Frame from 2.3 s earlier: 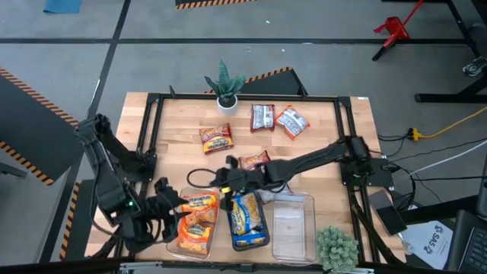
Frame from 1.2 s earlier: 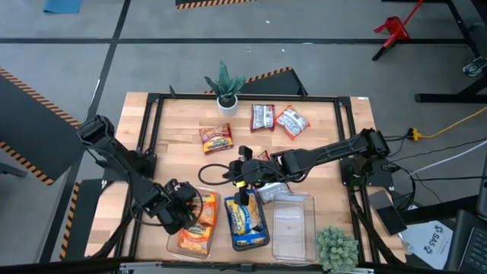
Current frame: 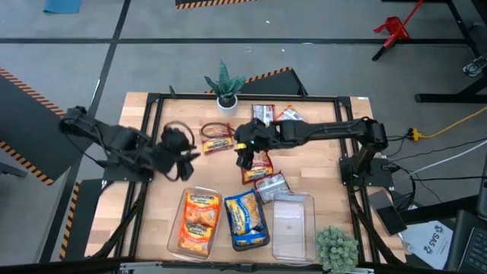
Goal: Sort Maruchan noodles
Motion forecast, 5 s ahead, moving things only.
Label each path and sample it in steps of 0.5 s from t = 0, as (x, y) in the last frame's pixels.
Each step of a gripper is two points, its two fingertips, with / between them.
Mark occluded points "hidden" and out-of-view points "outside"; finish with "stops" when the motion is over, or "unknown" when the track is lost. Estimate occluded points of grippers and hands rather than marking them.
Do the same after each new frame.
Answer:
robot's left gripper: (198, 149)/(201, 155) (194, 130)/(197, 136) (201, 129)/(204, 134) (195, 115)/(200, 118) (202, 126)/(207, 129) (203, 125)/(210, 128) (205, 133)/(211, 134) (206, 135)/(212, 136) (207, 138)/(213, 139) (212, 144)/(218, 144) (201, 134)/(208, 135)
robot's right gripper: (235, 150)/(239, 140) (236, 133)/(243, 124) (231, 137)/(238, 129) (229, 126)/(237, 119) (225, 124)/(233, 118) (227, 129)/(235, 124) (226, 129)/(235, 123) (227, 129)/(236, 124) (226, 133)/(235, 129) (230, 136)/(239, 132) (228, 137)/(237, 133)

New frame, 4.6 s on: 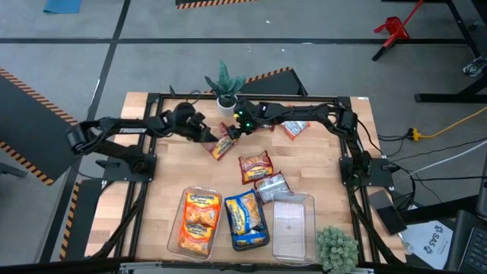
red and yellow noodle packet: (220, 142) (219, 142) (222, 142) (225, 142) (227, 142) (228, 141) (228, 140) (230, 139) (232, 136) (235, 132) (240, 127)
robot's left gripper: (214, 142)/(219, 142) (201, 136)/(208, 137) (209, 145)/(215, 146) (216, 149)/(219, 150) (219, 150)/(220, 150) (222, 148)/(222, 148) (224, 146)/(224, 146) (225, 145)/(225, 145) (228, 142)/(228, 142) (229, 140)/(229, 140) (234, 134)/(234, 134)
robot's right gripper: (229, 136)/(239, 132) (228, 137)/(237, 133) (227, 142)/(236, 137) (226, 143)/(235, 138) (225, 136)/(233, 131) (235, 119)/(243, 112) (250, 109)/(259, 101) (253, 112)/(262, 104) (263, 118)/(272, 109) (259, 129)/(269, 123) (255, 124)/(264, 122)

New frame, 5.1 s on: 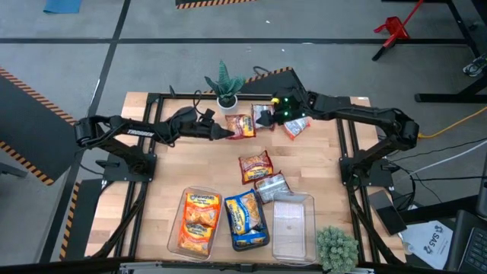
red and yellow noodle packet: (240, 126) (242, 120) (244, 121) (247, 124) (248, 126) (250, 126) (258, 141) (273, 170) (286, 204) (293, 221) (292, 225)
robot's left gripper: (235, 134)/(235, 134) (237, 130)/(237, 130) (240, 128)/(240, 128) (244, 134)/(244, 134) (244, 140)/(245, 140) (239, 161)/(239, 161) (239, 163)/(239, 164) (239, 166)/(239, 167) (238, 173)/(238, 174) stops
robot's right gripper: (256, 122)/(265, 121) (250, 115)/(256, 117) (250, 114)/(254, 118) (246, 121)/(249, 124) (247, 122)/(248, 123) (248, 114)/(250, 116) (259, 135)/(261, 135) (270, 168)/(272, 168) (285, 210)/(286, 209) (292, 217)/(296, 217) (288, 218)/(293, 216)

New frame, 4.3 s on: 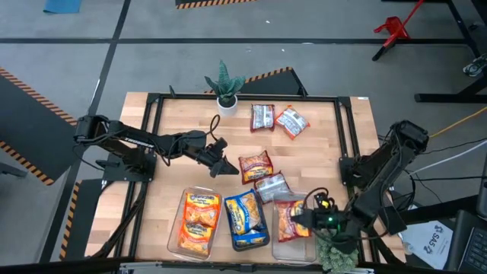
red and yellow noodle packet: (293, 220) (292, 223) (291, 227) (291, 230) (293, 229) (293, 229) (293, 229) stops
robot's left gripper: (239, 172)/(239, 173) (239, 171)/(240, 172) (239, 170)/(239, 172) (240, 169)/(240, 170) (240, 169)/(240, 170) (239, 169)/(239, 171) (240, 167)/(240, 168) (240, 161)/(240, 162) (239, 152)/(239, 154) (236, 155)/(237, 158) (241, 163)/(243, 166)
robot's right gripper: (290, 218)/(293, 218) (289, 216)/(294, 215) (289, 224)/(294, 222) (292, 232)/(302, 230) (301, 217)/(309, 211) (303, 225)/(306, 221) (299, 222)/(301, 219) (293, 221)/(294, 218) (285, 177)/(288, 174) (265, 165)/(276, 157) (263, 163)/(272, 155)

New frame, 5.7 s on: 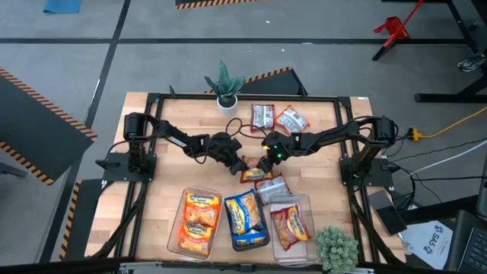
red and yellow noodle packet: (256, 169) (255, 163) (258, 155) (268, 159) (276, 171) (283, 190) (284, 196) (286, 200) (287, 206) stops
robot's left gripper: (247, 167)/(249, 170) (246, 161)/(248, 162) (247, 147)/(248, 148) (244, 138)/(242, 140) (242, 141)/(240, 143) (243, 150)/(240, 152) (242, 166)/(239, 169) (246, 173)/(244, 177) (271, 191)/(270, 196) (267, 204)/(267, 209) (269, 201)/(269, 206)
robot's right gripper: (257, 168)/(262, 163) (259, 162)/(259, 162) (262, 143)/(262, 143) (276, 149)/(276, 149) (291, 174)/(292, 174) (295, 189)/(295, 189) (295, 195)/(295, 195) (296, 199)/(296, 199) (296, 199)/(296, 199) (301, 209)/(301, 209) (300, 207)/(300, 207)

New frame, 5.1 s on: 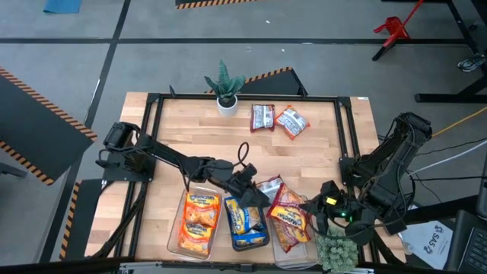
red and yellow noodle packet: (288, 208) (286, 206) (279, 205) (275, 205) (277, 215) (286, 213) (290, 223) stops
robot's left gripper: (269, 200)/(270, 205) (275, 201)/(275, 205) (275, 201)/(275, 205) (273, 204)/(274, 206) (272, 212)/(273, 214) (279, 203)/(280, 207) (288, 220)/(289, 224) (286, 224)/(287, 229) (287, 218)/(288, 225) (275, 183)/(277, 191) (258, 166)/(258, 170)
robot's right gripper: (300, 206)/(300, 206) (296, 204)/(296, 204) (288, 201)/(288, 201) (285, 202)/(285, 202) (303, 218)/(303, 212) (320, 205)/(320, 200) (318, 201)/(319, 196) (318, 199)/(319, 193) (318, 195)/(319, 189) (314, 189)/(316, 183) (295, 169)/(304, 161)

